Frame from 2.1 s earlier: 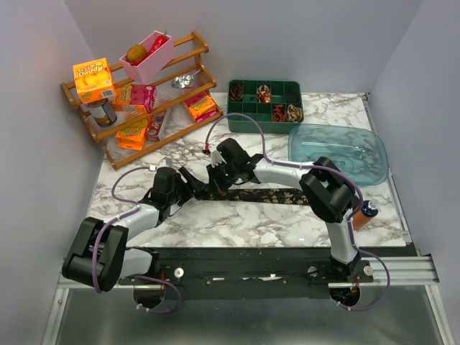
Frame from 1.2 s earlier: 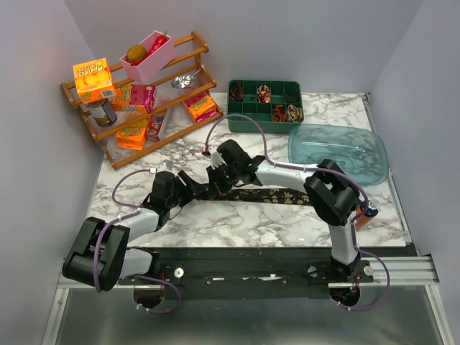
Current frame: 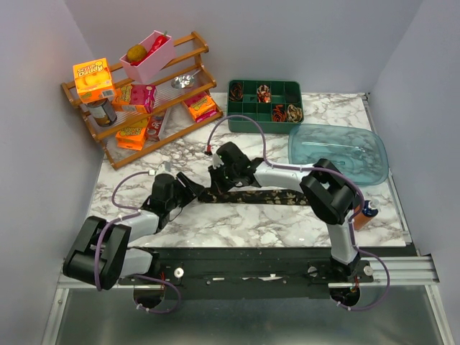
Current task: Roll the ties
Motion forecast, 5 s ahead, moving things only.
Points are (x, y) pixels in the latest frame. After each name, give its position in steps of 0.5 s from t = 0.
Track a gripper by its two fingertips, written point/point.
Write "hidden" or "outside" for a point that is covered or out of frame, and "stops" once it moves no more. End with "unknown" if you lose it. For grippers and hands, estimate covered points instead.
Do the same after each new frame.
robot's left gripper: (195, 193)/(203, 187) (194, 195)/(202, 189) (197, 198)/(204, 193) (204, 198)/(207, 197) (203, 192)/(204, 191) (208, 183)/(210, 183) (207, 182)/(208, 182) (193, 182)/(194, 182) (204, 187)/(205, 187) (217, 192)/(219, 193) (220, 191)/(231, 193)
robot's right gripper: (211, 192)/(211, 192) (211, 194)/(211, 194) (212, 194)/(212, 194) (212, 194)/(212, 194) (214, 194)/(214, 194) (211, 194)/(211, 194) (213, 193)/(213, 193) (216, 184)/(216, 184) (228, 186)/(228, 186) (235, 193)/(235, 193) (236, 192)/(236, 192)

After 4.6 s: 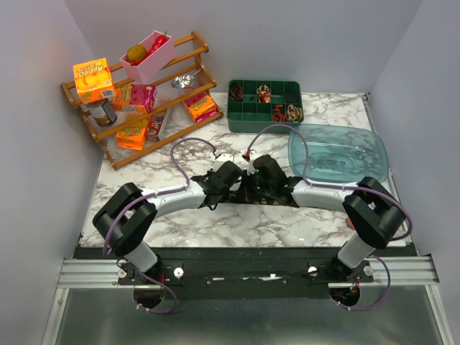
robot's left gripper: (218, 192)/(223, 193) (219, 192)/(231, 193) (207, 185)/(224, 184) (190, 193)/(208, 187) (194, 200)/(207, 193) (200, 197)/(209, 191) (206, 193)/(208, 192) (208, 186)/(208, 186) (205, 186)/(205, 186) (204, 188)/(204, 188) (214, 184)/(214, 184)
robot's right gripper: (236, 194)/(236, 194) (234, 192)/(234, 192) (223, 180)/(223, 180) (218, 192)/(218, 192) (219, 200)/(219, 200) (219, 200)/(219, 200) (219, 200)/(219, 200) (220, 196)/(220, 196) (218, 191)/(218, 191) stops

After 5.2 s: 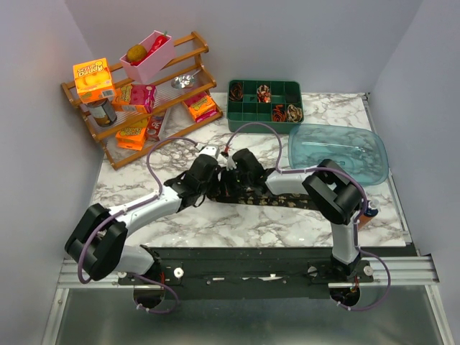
robot's left gripper: (218, 185)/(218, 185) (205, 181)/(205, 181) (201, 187)/(201, 187) (212, 192)/(215, 193) (218, 192)/(227, 193) (202, 180)/(218, 180) (189, 191)/(206, 185) (199, 198)/(211, 192) (201, 195)/(212, 190) (203, 194)/(212, 190) (207, 194)/(214, 191)
robot's right gripper: (215, 194)/(215, 194) (215, 184)/(215, 184) (231, 177)/(231, 177) (236, 181)/(236, 181) (236, 181)/(236, 181) (227, 180)/(227, 180) (211, 193)/(211, 193) (214, 201)/(214, 201) (214, 197)/(214, 197) (218, 194)/(218, 194) (220, 195)/(220, 195)

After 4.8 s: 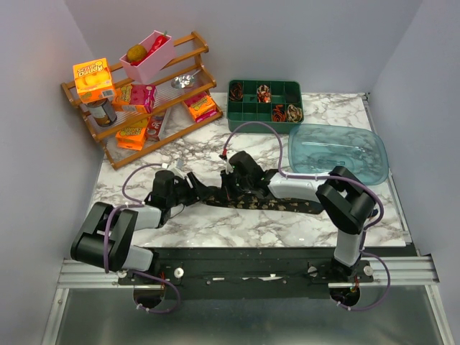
dark floral tie: (264, 201) (264, 201) (264, 202) (263, 202) (257, 200) (249, 196) (256, 199) stops
robot's left gripper: (204, 194)/(213, 190) (211, 193)/(213, 193) (210, 190)/(213, 190) (216, 190)/(219, 190) (208, 183)/(212, 183) (195, 190)/(199, 190) (210, 194)/(213, 195) (212, 196)/(225, 198) (212, 193)/(231, 196) (189, 189)/(210, 186) (189, 200)/(205, 193)
robot's right gripper: (220, 195)/(220, 195) (220, 195)/(220, 195) (222, 194)/(222, 194) (222, 196)/(222, 196) (224, 191)/(224, 191) (238, 182)/(238, 182) (243, 183)/(243, 183) (247, 186)/(247, 186) (243, 182)/(243, 182) (221, 180)/(221, 180) (215, 194)/(215, 194)

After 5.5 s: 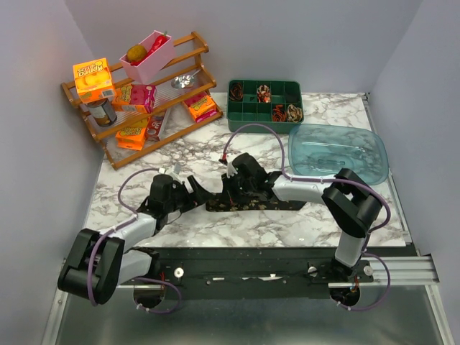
dark floral tie: (254, 201) (253, 201) (253, 201) (253, 200) (254, 200) (251, 199) (241, 198) (250, 204) (252, 209) (250, 210) (248, 210)
robot's left gripper: (200, 201)/(213, 195) (209, 198)/(217, 196) (212, 196)/(214, 195) (215, 190)/(218, 190) (220, 191)/(223, 191) (220, 189)/(224, 189) (203, 187)/(206, 188) (215, 192)/(219, 193) (222, 195)/(235, 200) (216, 187)/(235, 191) (191, 186)/(211, 183)
robot's right gripper: (221, 200)/(221, 200) (222, 199)/(222, 199) (223, 198)/(223, 198) (227, 201)/(227, 201) (225, 202)/(225, 202) (226, 200)/(226, 200) (237, 184)/(237, 184) (246, 185)/(246, 185) (249, 189)/(249, 189) (244, 183)/(244, 183) (220, 186)/(220, 186)

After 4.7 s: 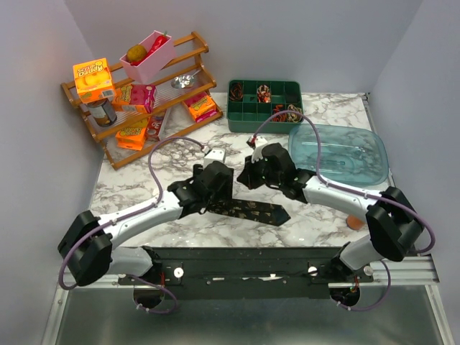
dark floral tie: (249, 210) (247, 210) (247, 210) (247, 210) (247, 209) (238, 200) (227, 192) (228, 192) (230, 192) (227, 192) (226, 194)
robot's left gripper: (208, 185)/(229, 188) (191, 190)/(209, 185) (200, 197)/(216, 192) (212, 198)/(225, 197) (221, 197)/(225, 197) (211, 181)/(216, 181) (199, 185)/(204, 184) (201, 185)/(207, 185) (207, 185)/(215, 186) (197, 181)/(205, 182) (199, 186)/(206, 188)
robot's right gripper: (237, 179)/(237, 179) (218, 194)/(218, 194) (228, 205)/(228, 205) (229, 205)/(229, 205) (229, 204)/(229, 204) (223, 193)/(223, 193) (218, 194)/(218, 194) (212, 194)/(212, 194) (213, 193)/(213, 193) (231, 181)/(231, 181) (242, 180)/(242, 180)

